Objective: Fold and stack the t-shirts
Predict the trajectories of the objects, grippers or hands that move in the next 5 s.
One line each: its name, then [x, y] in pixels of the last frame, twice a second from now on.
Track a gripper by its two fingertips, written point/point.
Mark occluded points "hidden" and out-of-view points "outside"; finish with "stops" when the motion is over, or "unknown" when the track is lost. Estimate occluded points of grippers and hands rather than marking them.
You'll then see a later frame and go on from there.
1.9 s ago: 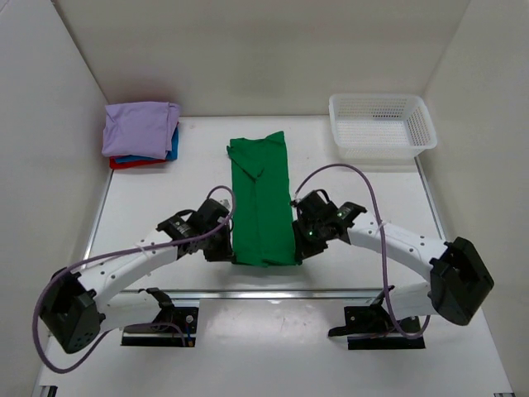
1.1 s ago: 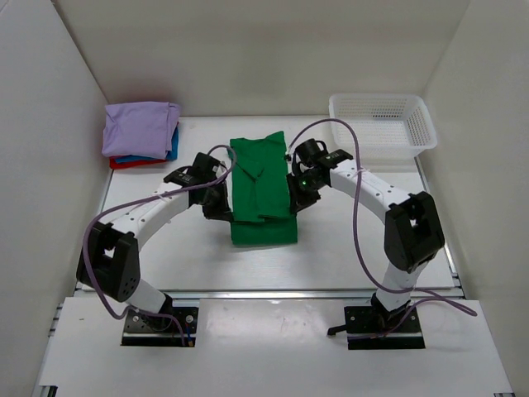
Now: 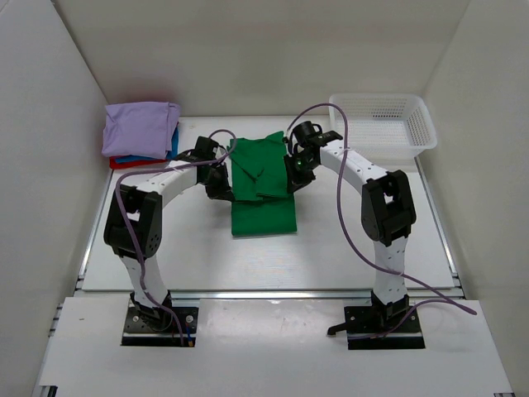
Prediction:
green t-shirt: [261, 187] [259, 186] [259, 186] [259, 186] [259, 186] [259, 184] [259, 183] [259, 183] [258, 197] [255, 227] [258, 218]
robot's left gripper: [232, 199]/[232, 199] [225, 179]/[233, 175] [219, 203]/[230, 199] [223, 233]/[235, 230] [223, 232]/[235, 228] [230, 226]/[239, 223] [231, 226]/[239, 223] [235, 226]/[235, 226] [231, 239]/[231, 239] [220, 275]/[220, 275] [224, 254]/[224, 254]
robot's right gripper: [289, 192]/[291, 192] [283, 178]/[294, 176] [293, 198]/[306, 196] [281, 224]/[297, 222] [285, 227]/[298, 227] [281, 229]/[291, 229] [283, 226]/[295, 225] [288, 225]/[290, 225] [285, 237]/[287, 237] [284, 282]/[286, 282] [292, 248]/[294, 248]

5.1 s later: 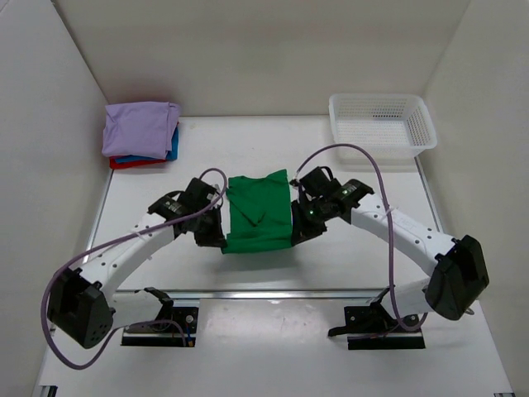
green t-shirt: [259, 214] [258, 204] [258, 204] [257, 201] [257, 197] [257, 195] [257, 195] [257, 195] [259, 193] [265, 186] [267, 184]
robot's left gripper: [225, 245]/[225, 245] [222, 210]/[222, 210] [225, 199]/[225, 199] [226, 189]/[226, 189] [222, 183]/[227, 180] [224, 147]/[230, 144] [220, 182]/[226, 179] [228, 167]/[231, 166] [231, 166]/[231, 166] [232, 160]/[232, 160] [226, 179]/[240, 172]
robot's right gripper: [293, 242]/[295, 242] [289, 208]/[291, 208] [290, 193]/[292, 192] [288, 179]/[289, 179] [283, 171]/[286, 171] [288, 163]/[294, 163] [281, 170]/[290, 169] [279, 171]/[287, 170] [282, 171]/[283, 171] [289, 160]/[291, 160] [293, 167]/[295, 167]

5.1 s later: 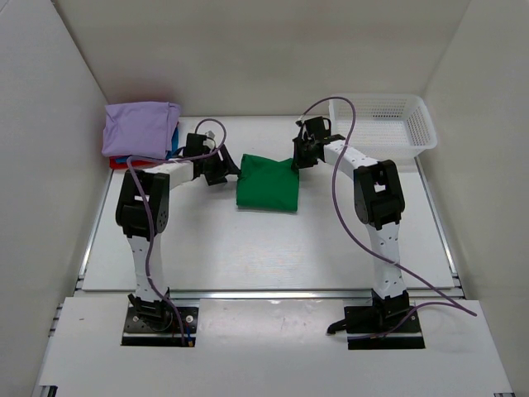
green t-shirt: [268, 184] [269, 184] [271, 185] [263, 184] [228, 164] [185, 132] [161, 120] [151, 119] [147, 122] [142, 122] [137, 122]
robot's left gripper: [226, 181]/[240, 173] [227, 182]/[242, 174] [250, 182]/[263, 180] [248, 188]/[248, 188] [221, 131]/[222, 131] [176, 119]/[177, 119] [141, 102]/[143, 102] [117, 109]/[120, 109] [103, 130]/[123, 122] [93, 109]/[116, 98] [82, 111]/[114, 96]
robot's right gripper: [293, 167]/[295, 167] [292, 167]/[294, 167] [292, 167]/[294, 167] [289, 168]/[292, 168] [295, 165]/[316, 163] [316, 155]/[341, 155] [310, 164]/[335, 163] [310, 159]/[338, 158] [310, 158]/[338, 159] [312, 164]/[343, 164] [334, 187]/[364, 189]

